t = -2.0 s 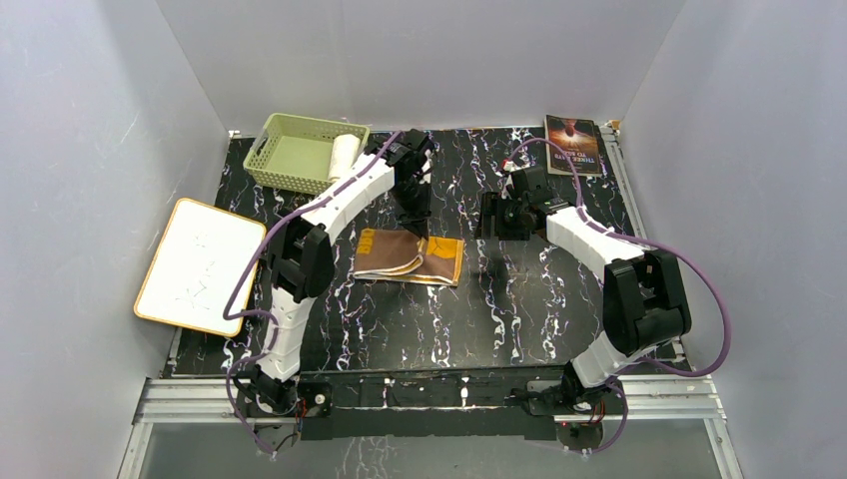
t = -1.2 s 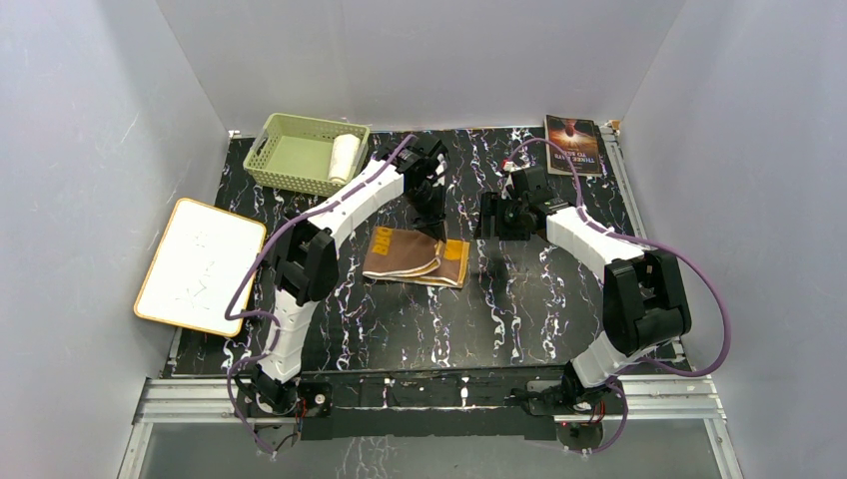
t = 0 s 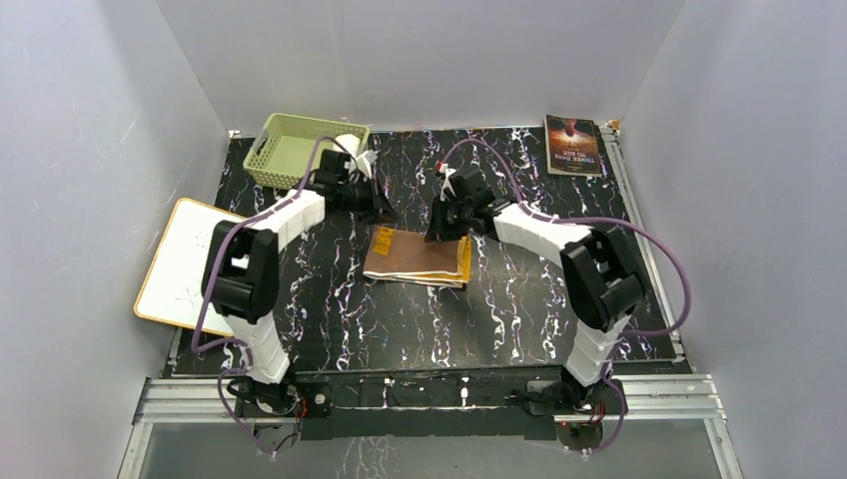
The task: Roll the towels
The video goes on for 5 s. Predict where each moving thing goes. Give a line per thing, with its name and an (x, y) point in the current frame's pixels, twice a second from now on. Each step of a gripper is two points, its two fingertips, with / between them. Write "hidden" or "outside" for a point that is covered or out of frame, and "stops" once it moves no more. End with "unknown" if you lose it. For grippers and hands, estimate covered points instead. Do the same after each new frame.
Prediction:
robot's left gripper: (399, 219)/(400, 218) (390, 236)/(390, 236) (378, 242)/(379, 242) (388, 284)/(389, 284) (397, 214)/(404, 210) (421, 214)/(422, 213) (431, 229)/(432, 229) (434, 220)/(436, 220) (430, 212)/(437, 212) (373, 157)/(393, 152) (362, 238)/(386, 230)
robot's right gripper: (426, 239)/(428, 239) (442, 267)/(444, 267) (455, 270)/(457, 270) (452, 231)/(454, 231) (447, 204)/(449, 204) (422, 257)/(424, 257) (401, 262)/(402, 262) (404, 285)/(405, 285) (407, 286)/(409, 286) (406, 229)/(431, 213) (417, 271)/(432, 236)

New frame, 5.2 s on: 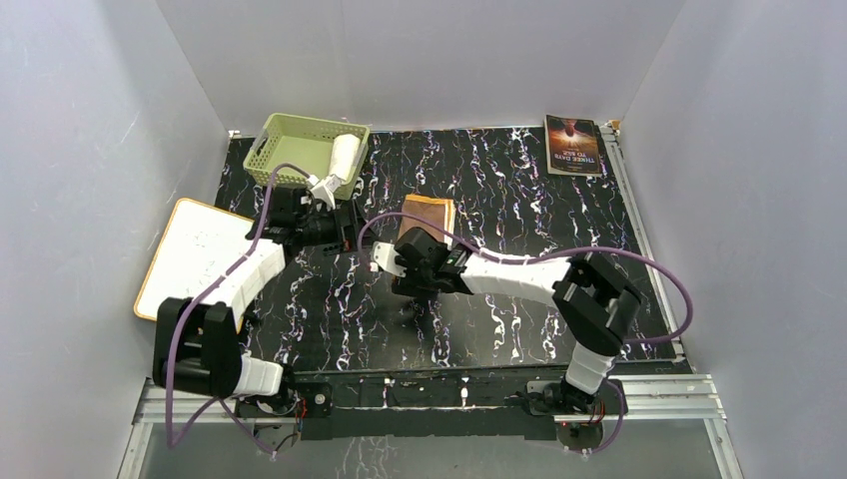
robot's left gripper: (358, 247)/(382, 241) (354, 255)/(379, 250) (348, 257)/(371, 248) (337, 258)/(361, 245) (346, 251)/(363, 243) (391, 259)/(391, 258) (399, 260)/(400, 260) (402, 253)/(402, 252) (402, 253)/(403, 253) (401, 254)/(402, 254) (407, 268)/(408, 267)
robot's right gripper: (423, 285)/(429, 254) (419, 291)/(420, 275) (416, 288)/(417, 284) (404, 289)/(406, 287) (397, 272)/(398, 272) (405, 271)/(407, 271) (406, 271)/(407, 271) (412, 247)/(423, 244) (401, 253)/(403, 253) (419, 284)/(421, 284) (422, 276)/(426, 275)

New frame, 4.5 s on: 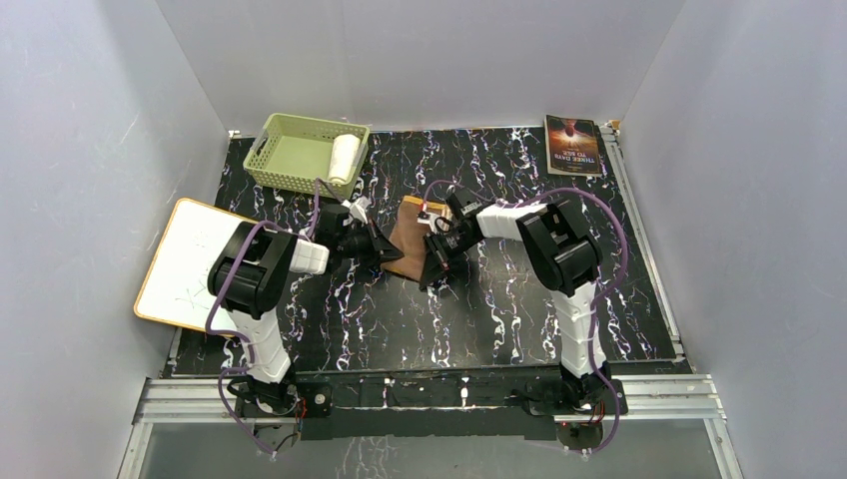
brown and yellow towel: (417, 239) (409, 243) (408, 243) (415, 243) (417, 245) (417, 245) (407, 248) (398, 261) (397, 268) (396, 274) (396, 275)
robot's left gripper: (401, 255)/(402, 254) (407, 267)/(408, 267) (408, 267)/(408, 266) (412, 267)/(412, 266) (412, 268)/(412, 267) (411, 269)/(411, 268) (370, 241)/(383, 232) (348, 257)/(363, 248) (350, 256)/(361, 251) (371, 273)/(371, 272) (376, 280)/(376, 280)
robot's right gripper: (420, 284)/(421, 284) (421, 276)/(427, 274) (412, 281)/(438, 253) (438, 299)/(444, 267) (421, 287)/(420, 265) (415, 279)/(414, 270) (404, 273)/(405, 270) (388, 292)/(389, 289) (381, 294)/(383, 293) stops

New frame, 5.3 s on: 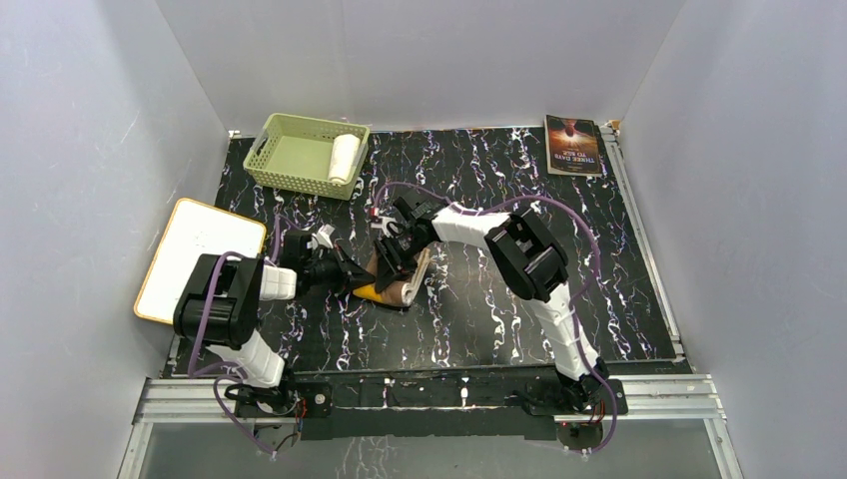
robot's left gripper: (375, 279)/(375, 278) (378, 277)/(379, 277) (379, 277)/(379, 277) (379, 277)/(379, 277) (379, 277)/(379, 277) (377, 277)/(377, 277) (355, 239)/(360, 235) (395, 268)/(397, 266) (405, 274)/(405, 274) stops
robot's right gripper: (377, 290)/(385, 290) (396, 291)/(403, 288) (388, 295)/(408, 286) (389, 292)/(405, 261) (386, 305)/(393, 276) (387, 302)/(388, 298) (397, 294)/(399, 293) (399, 290)/(400, 291) (388, 286)/(412, 274) (411, 242)/(442, 219) (401, 307)/(414, 274)

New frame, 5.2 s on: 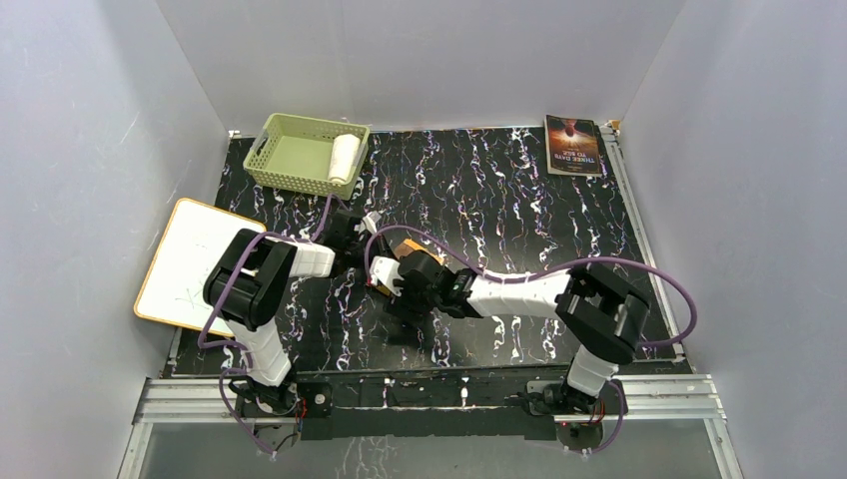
brown and yellow towel: (406, 273) (405, 270) (404, 267) (407, 265) (409, 263) (414, 259) (414, 258) (414, 257) (418, 250) (428, 252) (432, 254)
robot's left gripper: (408, 275)/(409, 275) (405, 273)/(405, 273) (352, 229)/(363, 221) (374, 265)/(378, 260) (397, 255)/(398, 253) (403, 254)/(404, 253) (403, 253)/(404, 253) (403, 251)/(404, 250) (375, 241)/(391, 230) (398, 260)/(413, 248) (422, 251)/(433, 240)
robot's right gripper: (404, 311)/(414, 283) (404, 302)/(410, 286) (405, 289)/(409, 285) (409, 275)/(413, 275) (411, 276)/(416, 278) (409, 262)/(437, 250) (406, 267)/(423, 241) (409, 278)/(419, 260) (415, 262)/(422, 256) (429, 257)/(433, 258) (432, 258)/(435, 261)

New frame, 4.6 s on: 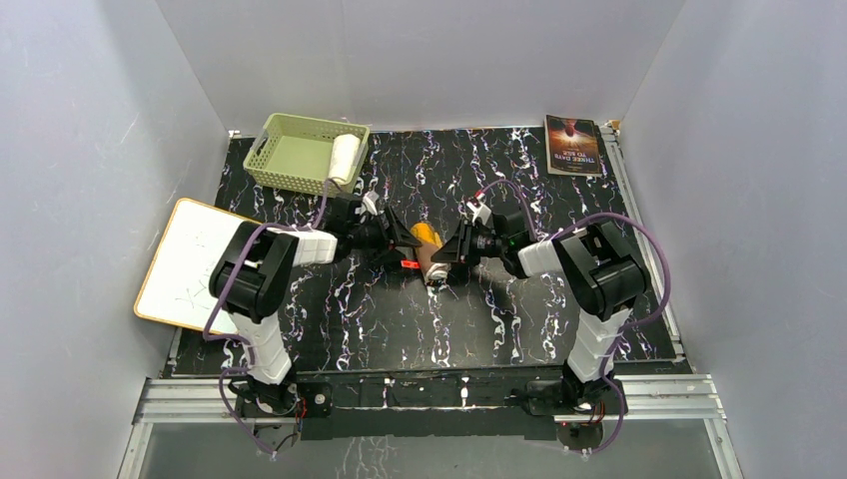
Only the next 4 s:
brown and yellow towel: (430, 253) (433, 254) (416, 238) (354, 129) (318, 145) (321, 151) (318, 154) (311, 155) (311, 155)
robot's left gripper: (406, 256)/(420, 244) (426, 251)/(434, 244) (414, 231)/(417, 228) (354, 119)/(358, 119) (313, 140)/(316, 138) (320, 152)/(329, 148) (298, 149)/(321, 141) (263, 95)/(296, 91) (267, 174)/(302, 165)
robot's right gripper: (431, 258)/(435, 259) (431, 259)/(435, 261) (439, 243)/(453, 250) (449, 225)/(466, 229) (444, 233)/(461, 236) (441, 240)/(459, 243) (438, 240)/(459, 241) (456, 172)/(489, 181) (481, 172)/(517, 183)

